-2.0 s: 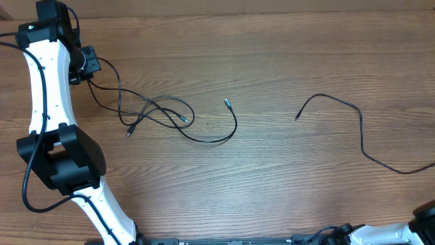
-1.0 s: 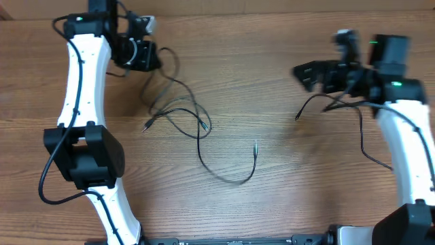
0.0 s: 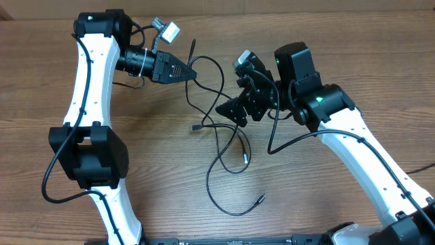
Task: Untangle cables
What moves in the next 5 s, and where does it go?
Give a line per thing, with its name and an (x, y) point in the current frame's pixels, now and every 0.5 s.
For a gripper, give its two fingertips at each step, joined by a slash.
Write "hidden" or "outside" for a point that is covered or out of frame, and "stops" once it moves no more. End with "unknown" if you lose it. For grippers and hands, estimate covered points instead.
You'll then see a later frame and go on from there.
black cable with silver plug: (223, 143) (227, 148) (232, 152) (243, 155) (250, 132) (257, 114) (260, 112) (256, 114) (252, 112) (253, 95) (271, 54)
black cable with black plugs: (209, 109) (217, 112) (224, 116) (232, 117) (215, 93) (201, 84) (203, 84) (207, 86) (207, 88) (186, 82) (146, 76)
robot's left gripper: (196, 74)/(196, 74) (204, 73)/(204, 73) (224, 78)/(224, 78) (224, 77)/(227, 75) (184, 81)/(205, 76) (163, 80)/(170, 80) (157, 75)/(187, 74) (205, 49)/(223, 73) (219, 73)/(228, 90) (202, 75)/(202, 75) (121, 90)/(121, 90)
robot's right gripper: (219, 109)/(238, 84) (220, 103)/(237, 79) (219, 103)/(234, 78) (228, 92)/(228, 92) (243, 57)/(243, 57) (268, 33)/(268, 33) (273, 32)/(273, 32) (262, 49)/(262, 49) (253, 50)/(253, 50) (261, 37)/(261, 37) (334, 6)/(334, 6)

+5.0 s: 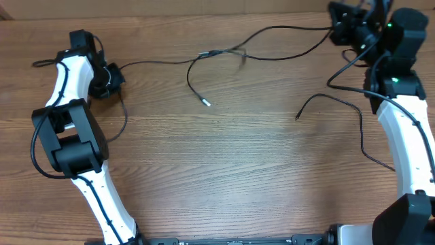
black cable with silver plug: (271, 54) (344, 68) (386, 75) (386, 84) (394, 99) stops
black cable with black plugs: (146, 76) (140, 88) (136, 95) (136, 95) (145, 93) (167, 88) (190, 82) (194, 84) (198, 89) (203, 105) (204, 103)
robot's left gripper: (121, 90)/(121, 90) (100, 108)/(100, 108) (97, 110)/(97, 110) (97, 110)/(97, 110) (102, 108)/(102, 108) (114, 101)/(114, 101) (170, 90)/(170, 90) (191, 70)/(192, 70) (194, 90)/(194, 91) (207, 108)/(207, 108) (208, 101)/(208, 101)
robot's right gripper: (334, 6)/(334, 6) (422, 10)/(422, 10) outside outside outside outside (362, 39)/(386, 45) (272, 51)/(295, 46) (222, 93)/(239, 68) (225, 87)/(228, 83) (228, 85)/(228, 84)

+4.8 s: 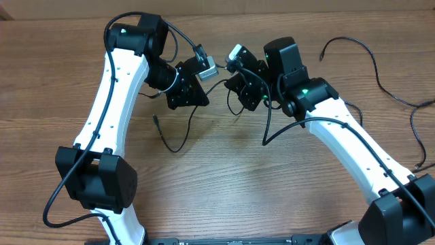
black cable with black plugs: (204, 103) (204, 102) (205, 99) (234, 62) (289, 38) (297, 32) (270, 22) (298, 35) (338, 54) (379, 72) (387, 76)
robot's left gripper: (208, 102)/(208, 103) (210, 98)/(210, 98) (210, 91)/(213, 103) (194, 68)/(213, 89) (179, 58)/(206, 74) stops
robot's right gripper: (228, 84)/(228, 84) (227, 85)/(227, 84) (225, 77)/(225, 77) (258, 34)/(258, 34) outside outside outside (392, 10)/(392, 10) outside outside outside

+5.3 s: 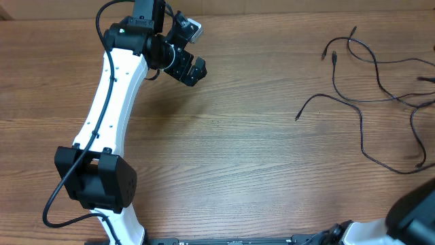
robot's left gripper: (178, 58)/(205, 73) (178, 58)/(205, 73) (178, 58)/(205, 73) (178, 58)/(205, 73) (178, 58)/(205, 73) (178, 58)/(205, 73) (178, 58)/(205, 73) (178, 57)/(205, 73) (172, 47)/(202, 65) (162, 38)/(196, 62) (155, 72)/(191, 102)
robot's right gripper: outside (346, 68)/(382, 76) (305, 93)/(340, 95) stops

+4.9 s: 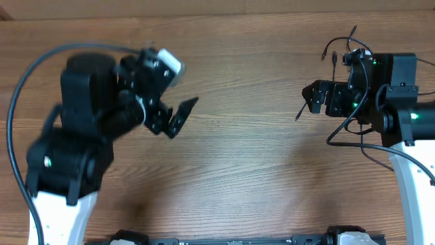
robot's left gripper: (159, 68)/(194, 99) (128, 106)/(173, 130) (127, 133)/(164, 141) (121, 144)/(156, 143) stops
robot's right gripper: (305, 94)/(340, 95) (305, 94)/(340, 95) (305, 94)/(340, 95) (305, 94)/(340, 95) (305, 94)/(340, 95) (305, 94)/(340, 95) (305, 94)/(340, 95) (302, 92)/(336, 91) (306, 110)/(341, 101) (321, 127)/(358, 123) (316, 138)/(350, 135)

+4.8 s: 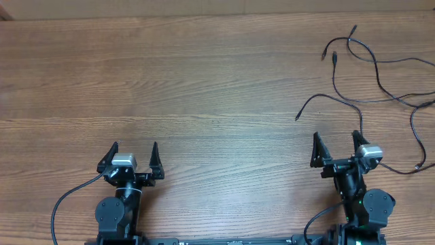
robot's right gripper: (318, 134)/(353, 131) (316, 138)/(351, 135) (314, 139)/(351, 134) (311, 141)/(348, 133) (311, 141)/(348, 133) (314, 136)/(355, 127) (318, 137)/(354, 134) stops

